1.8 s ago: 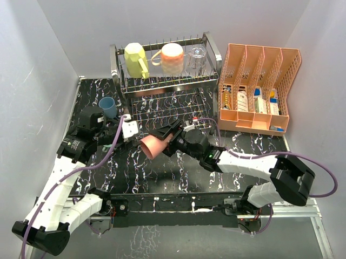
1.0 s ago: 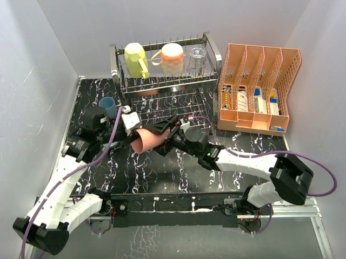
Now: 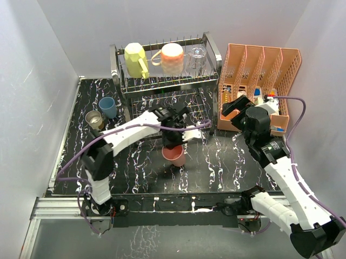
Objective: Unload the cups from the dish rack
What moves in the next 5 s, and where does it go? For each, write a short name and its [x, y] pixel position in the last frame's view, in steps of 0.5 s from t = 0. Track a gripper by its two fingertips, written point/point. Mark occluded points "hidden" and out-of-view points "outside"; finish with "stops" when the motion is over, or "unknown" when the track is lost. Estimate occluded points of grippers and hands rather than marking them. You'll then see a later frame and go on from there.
clear glass: [196, 60] [196, 60] [196, 60] [196, 60] [196, 60] [196, 60] [195, 60] [195, 70] [195, 86] [196, 102] [187, 128]
robot's left gripper: [171, 148]/[171, 149] [174, 143]/[174, 147] [179, 131]/[181, 146] [151, 123]/[156, 144] [139, 124]/[148, 143] [140, 123]/[149, 142] [141, 122]/[149, 142] [142, 120]/[150, 140] [145, 103]/[154, 125] [173, 98]/[175, 122] [177, 110]/[178, 129]
robot's right gripper: [225, 104]/[240, 116] [239, 87]/[257, 99] [239, 69]/[259, 80] [216, 40]/[238, 44] [186, 52]/[208, 48] [184, 57]/[204, 53] [183, 61]/[201, 57] [181, 58]/[199, 54] [198, 43]/[219, 42] [193, 98]/[204, 102] [186, 121]/[189, 132]

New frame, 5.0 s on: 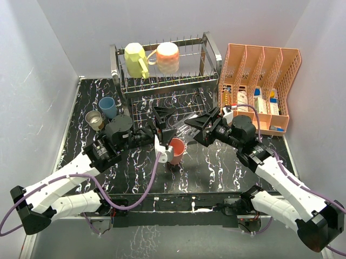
clear glass: [187, 128] [189, 127] [190, 128] [192, 136] [196, 140] [198, 147] [200, 150] stops
robot's left gripper: [177, 110]/[178, 129] [179, 110]/[183, 125] [186, 116]/[186, 118] [190, 128]/[190, 130] [193, 131]/[193, 133] [195, 141]/[195, 142] [197, 137]/[198, 144] [196, 121]/[199, 141] [155, 102]/[166, 128] [139, 104]/[154, 126] [144, 108]/[156, 130]
robot's right gripper: [186, 121]/[189, 132] [188, 119]/[187, 131] [191, 115]/[189, 129] [221, 120]/[228, 135] [240, 122]/[250, 138] [247, 122]/[260, 138] [255, 108]/[270, 125] [256, 100]/[273, 115] [226, 60]/[246, 67] [173, 53]/[195, 48] [163, 63]/[182, 53]

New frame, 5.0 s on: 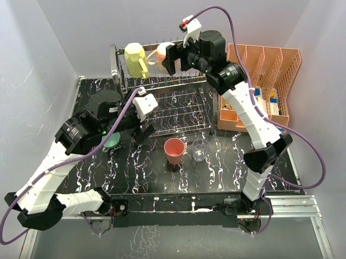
peach mug: [167, 58] [163, 55] [161, 53] [165, 52] [178, 49] [184, 47] [187, 52] [181, 67] [175, 80] [165, 103] [155, 127]
metal dish rack: [167, 86] [167, 86] [167, 86] [168, 87] [173, 88] stops
robot's left gripper: [144, 108]/[157, 130] [147, 107]/[158, 130] [147, 108]/[157, 132] [145, 88]/[158, 111] [152, 61]/[169, 83] [152, 51]/[167, 67] [162, 57]/[172, 72] [167, 73]/[173, 84] [164, 87]/[165, 88] [156, 109]/[157, 110] [145, 134]/[145, 135]
robot's right gripper: [162, 62]/[181, 52] [159, 66]/[175, 56] [157, 64]/[169, 55] [164, 62]/[177, 54] [180, 58]/[193, 50] [181, 56]/[193, 46] [184, 65]/[195, 52] [179, 81]/[189, 69] [175, 92]/[184, 79] [164, 113]/[174, 100] [152, 143]/[161, 132]

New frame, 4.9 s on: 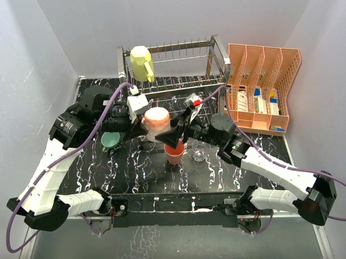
peach mug: [157, 124] [146, 146] [141, 165] [134, 185] [132, 185] [131, 185] [133, 183] [140, 170] [145, 159] [148, 154] [148, 154]
robot's left gripper: [148, 131]/[149, 132] [137, 143]/[137, 144] [128, 164]/[128, 165] [129, 166]/[129, 167] [125, 162]/[125, 163] [128, 160]/[131, 174] [129, 167]/[130, 177] [137, 160]/[137, 161] [143, 145]/[145, 147] [139, 135]/[146, 152] [133, 137]/[138, 157]
robot's right gripper: [156, 135]/[164, 124] [147, 153]/[156, 145] [141, 162]/[151, 155] [142, 166]/[144, 165] [141, 174]/[145, 171] [137, 174]/[145, 165] [159, 165]/[174, 154] [171, 158]/[186, 148] [176, 150]/[194, 142] [166, 101]/[187, 95] [141, 68]/[160, 60]

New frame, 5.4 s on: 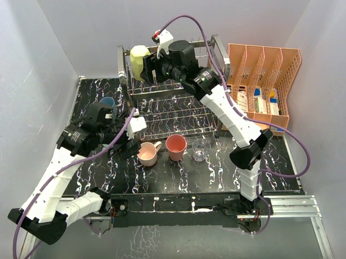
yellow-green mug: [142, 64] [139, 63] [144, 46] [149, 39] [150, 53] [151, 66] [152, 72] [153, 78] [151, 100] [155, 139] [157, 169]
robot's left gripper: [133, 131]/[140, 152] [133, 125]/[140, 146] [128, 89]/[142, 110] [124, 58]/[141, 79] [135, 56]/[148, 73] [138, 58]/[148, 71] [142, 64]/[144, 66] [144, 67]/[146, 70] [136, 78]/[138, 81] [150, 132]/[150, 135] [162, 160]/[161, 163]
robot's right gripper: [141, 75]/[154, 68] [143, 71]/[146, 70] [147, 56]/[150, 56] [159, 46]/[161, 46] [162, 70]/[163, 70] [160, 76]/[160, 77] [158, 83]/[158, 84] [163, 80]/[164, 82] [187, 91]/[200, 91] [200, 106]/[218, 107] [206, 118]/[224, 121]

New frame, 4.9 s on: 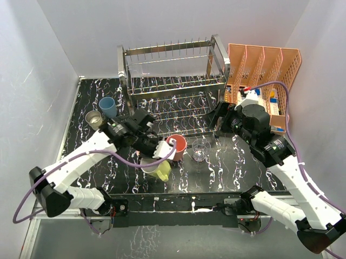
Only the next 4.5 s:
yellow-green mug: [157, 168] [158, 173] [163, 173] stops
small teal green cup: hidden [111, 140] [111, 140] hidden hidden [111, 140] [111, 139] [111, 139] [113, 136] [115, 133]
robot's left gripper: [161, 157]/[161, 160] [162, 166]/[161, 168] [165, 165]/[164, 169] [160, 145]/[158, 166] [120, 129]/[130, 148] [94, 123]/[113, 127] [97, 138]/[114, 136] [98, 136]/[115, 133] [102, 128]/[119, 127] [102, 125]/[119, 124]
robot's right gripper: [204, 115]/[222, 118] [210, 125]/[229, 129] [213, 128]/[232, 132] [213, 131]/[232, 136] [221, 132]/[240, 139] [243, 134]/[260, 145] [243, 133]/[260, 143] [239, 131]/[257, 139] [236, 126]/[253, 132] [229, 127]/[247, 130]

